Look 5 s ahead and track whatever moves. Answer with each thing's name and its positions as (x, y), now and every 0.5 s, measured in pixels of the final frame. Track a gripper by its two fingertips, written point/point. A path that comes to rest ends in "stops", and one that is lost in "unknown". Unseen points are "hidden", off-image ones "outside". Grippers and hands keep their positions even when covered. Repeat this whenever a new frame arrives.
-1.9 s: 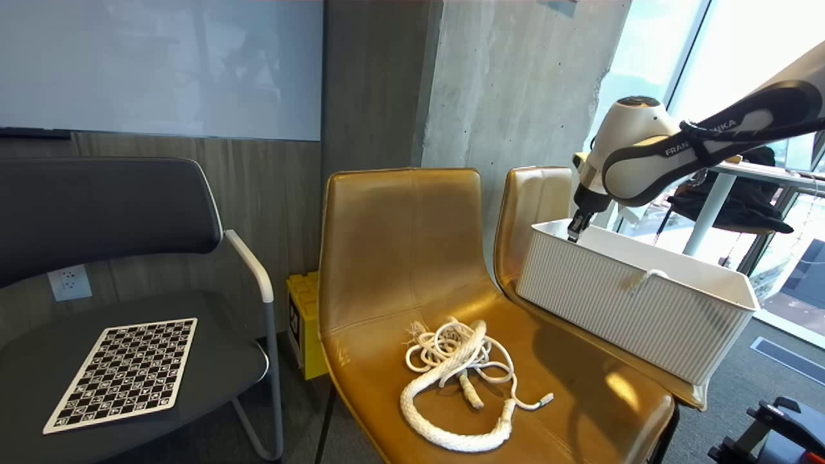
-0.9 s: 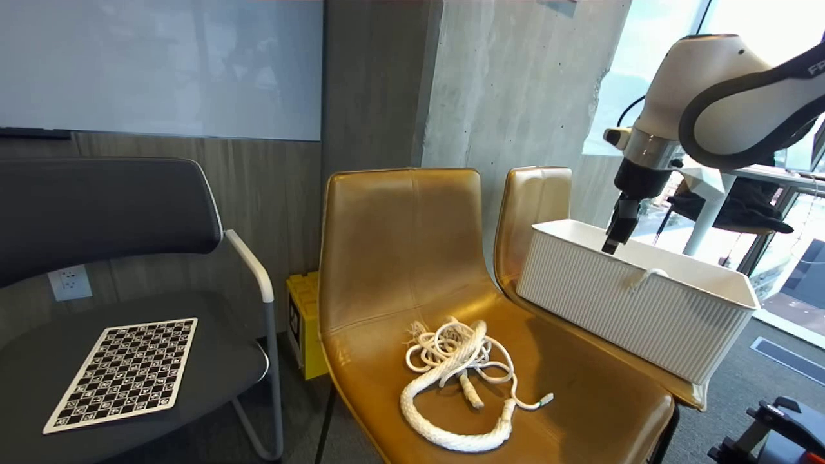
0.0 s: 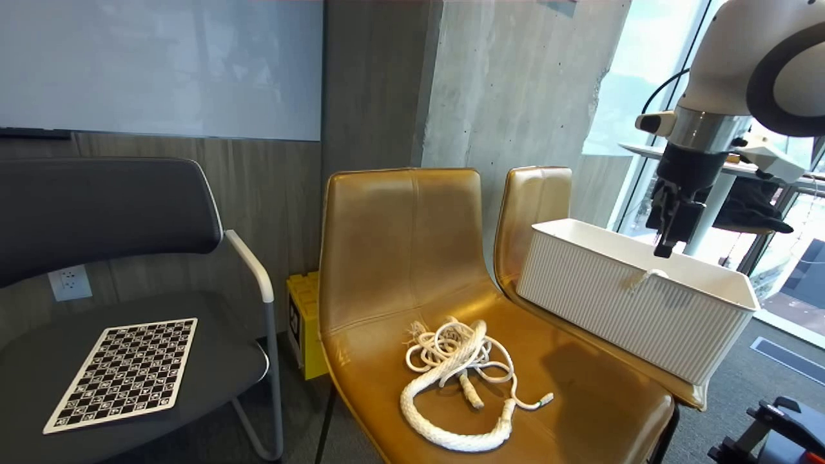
thin white rope: (648, 278) (648, 278) (648, 278) (647, 277) (647, 277) (647, 277) (646, 276) (645, 275) (641, 267) (582, 227) (477, 220)
gripper: (652, 229)/(661, 256) (645, 266)/(656, 292) (643, 278)/(647, 288) (648, 281)/(649, 284) (645, 270)/(652, 285) (648, 256)/(659, 279) (652, 265)/(657, 276) (655, 272)/(656, 273) (648, 254)/(649, 255) (584, 180)/(584, 181) (479, 120)/(480, 122)

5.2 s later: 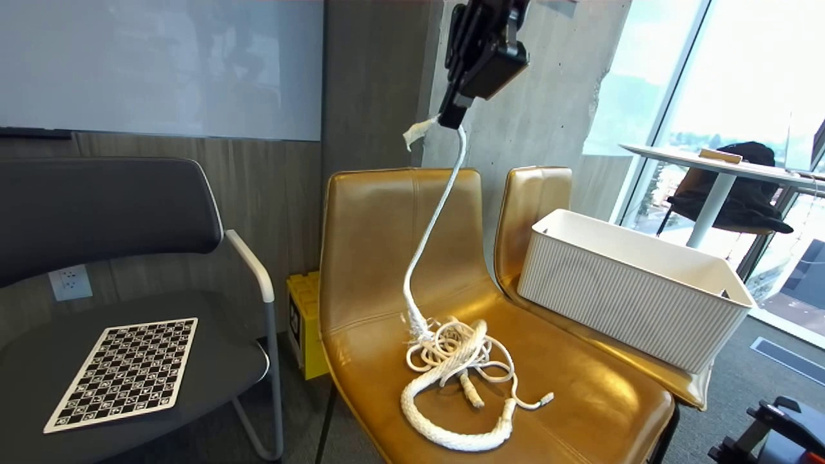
thin white rope: (431, 226) (465, 248) (474, 316) (472, 347) stops
gripper: (447, 123)/(448, 125) (466, 175)/(467, 176) (486, 221)/(491, 231) (506, 200)/(523, 230) (555, 172)/(584, 200) (591, 167)/(630, 191) (621, 179)/(664, 199) (619, 177)/(662, 197) (604, 219)/(645, 237) (596, 253)/(633, 269) (580, 271)/(614, 285)

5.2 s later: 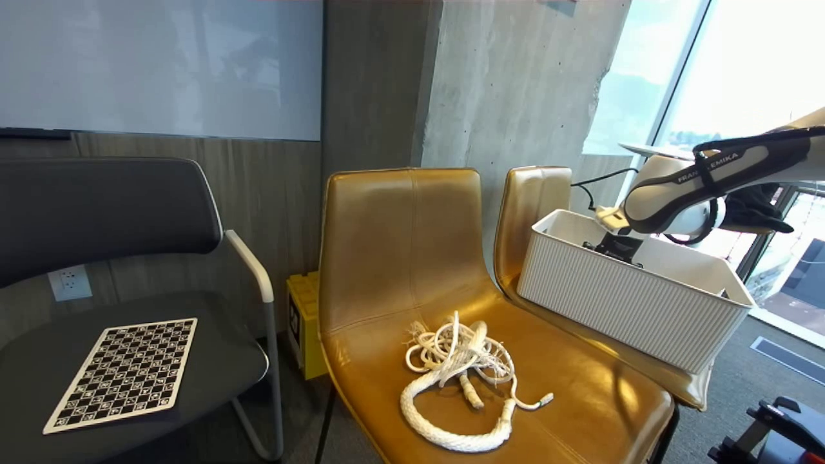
thick white rope: hidden hidden hidden hidden (570, 232) (552, 219) (517, 208) (467, 219) (435, 246) (466, 287) (476, 323)
gripper: (581, 283)/(607, 294) (580, 285)/(588, 288) (573, 279)/(578, 281) (574, 251)/(579, 253) (577, 200)/(581, 202) (547, 167)/(552, 170) (501, 160)/(507, 164) (445, 162)/(455, 169) (449, 173)/(459, 180) (485, 232)/(493, 237) (517, 273)/(529, 280)

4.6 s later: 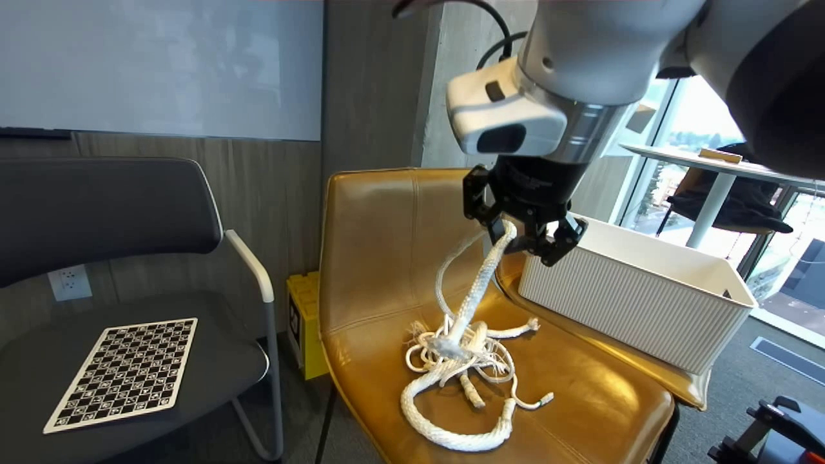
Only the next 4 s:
thick white rope: (474, 295) (477, 330) stops
gripper: (497, 246)/(505, 251) (515, 273)/(532, 284) (507, 251)/(552, 277) (532, 240)/(585, 262) (590, 191)/(644, 207) (634, 221)/(685, 233) (651, 231)/(699, 245) stops

